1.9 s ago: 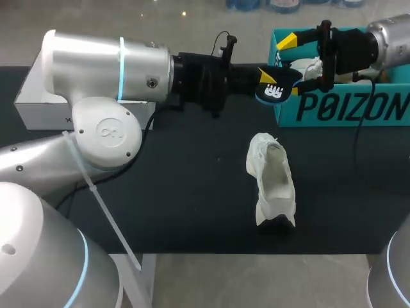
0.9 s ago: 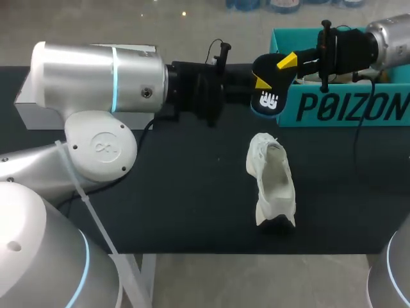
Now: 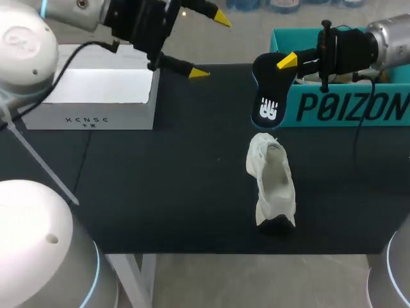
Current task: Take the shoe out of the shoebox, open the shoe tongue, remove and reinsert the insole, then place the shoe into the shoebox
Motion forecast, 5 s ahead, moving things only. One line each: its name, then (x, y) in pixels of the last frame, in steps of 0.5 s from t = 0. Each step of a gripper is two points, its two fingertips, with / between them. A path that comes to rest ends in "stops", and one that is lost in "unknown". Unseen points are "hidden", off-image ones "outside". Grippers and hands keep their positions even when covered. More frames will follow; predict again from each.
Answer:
left gripper: (231, 26)/(210, 74) (231, 0)/(194, 35) (239, 12)/(189, 30) (252, 14)/(200, 22) (260, 9)/(209, 19) (268, 4)/(218, 15) (268, 4)/(218, 14) (269, 2)/(220, 14) (251, 7)/(208, 25) (230, 21)/(196, 56) (217, 17)/(198, 63)

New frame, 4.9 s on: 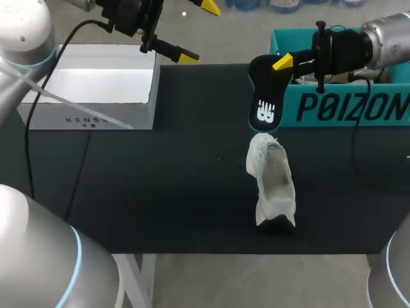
black insole with white logo: (268, 91) (268, 91) (268, 91) (268, 91) (268, 91) (268, 90) (267, 92) (262, 96) (260, 100) stops
left gripper: (220, 15)/(199, 61) (206, 24)/(197, 72) (226, 50)/(223, 94) (249, 63)/(249, 105) (266, 66)/(265, 96) (266, 79)/(263, 86) (265, 81)/(262, 88) (259, 84)/(256, 91) (257, 88)/(254, 94) stops
right gripper: (272, 68)/(275, 73) (272, 68)/(275, 73) (272, 68)/(275, 73) (272, 68)/(275, 73) (272, 68)/(275, 73) (272, 67)/(275, 73) (280, 65)/(285, 78) (320, 63)/(334, 87) (336, 74)/(359, 95) (353, 92)/(377, 103) (364, 97)/(390, 103)

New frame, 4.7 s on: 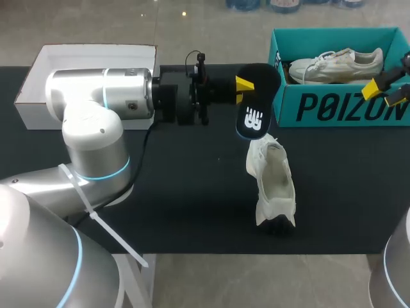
black insole with white logo: (258, 101) (259, 101) (259, 101) (259, 101) (259, 101) (259, 101) (255, 128) (247, 157) (245, 172) (254, 185) (263, 198)
left gripper: (254, 89)/(252, 95) (255, 89)/(252, 96) (255, 89)/(253, 96) (255, 89)/(253, 96) (256, 89)/(253, 96) (256, 89)/(253, 96) (252, 115)/(248, 122) (242, 146)/(238, 153) (239, 162)/(235, 169) (250, 175)/(245, 181) (260, 188)/(256, 193)
right gripper: (364, 99)/(387, 106) (365, 96)/(391, 101) (370, 100)/(398, 106) (375, 105)/(405, 110) (382, 110)/(409, 116) (398, 121)/(409, 125) (402, 123)/(409, 127) stops

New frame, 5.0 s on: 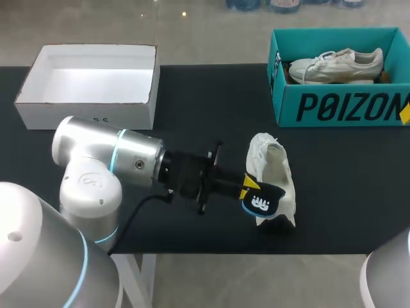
black insole with white logo: (263, 198) (281, 194) (286, 195) (280, 189) (276, 184) (276, 184) (277, 184) (274, 179) (273, 175) stops
left gripper: (260, 188)/(256, 193) (278, 185)/(274, 189) (283, 184)/(278, 189) (277, 178)/(272, 183) (273, 173)/(268, 178) (280, 164)/(267, 183) (279, 174)/(270, 185) (273, 177)/(268, 180) (273, 174)/(266, 180) (277, 175)/(268, 186) (276, 180)/(270, 185)

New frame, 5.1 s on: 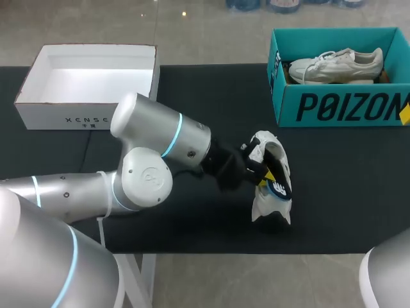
left gripper: (275, 181)/(271, 184) (275, 178)/(268, 186) (274, 175)/(265, 189) (275, 180)/(267, 190) (274, 180)/(269, 183) (269, 173)/(262, 179) (275, 168)/(256, 184) (279, 167)/(255, 186) (279, 173)/(261, 184) (278, 179)/(267, 182) (275, 183)/(268, 184)

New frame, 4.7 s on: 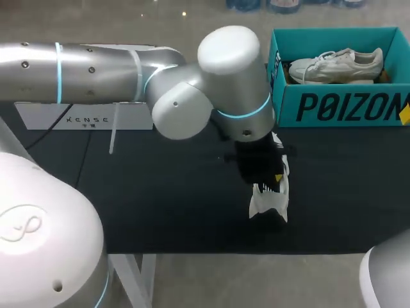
left gripper: (278, 181)/(269, 182) (273, 185)/(268, 185) (272, 189)/(268, 189) (272, 182)/(267, 182) (276, 177)/(263, 176) (285, 179)/(254, 176) (290, 177)/(249, 174) (288, 168)/(253, 168) (287, 158)/(257, 161) (283, 153)/(258, 161) (279, 149)/(258, 164)

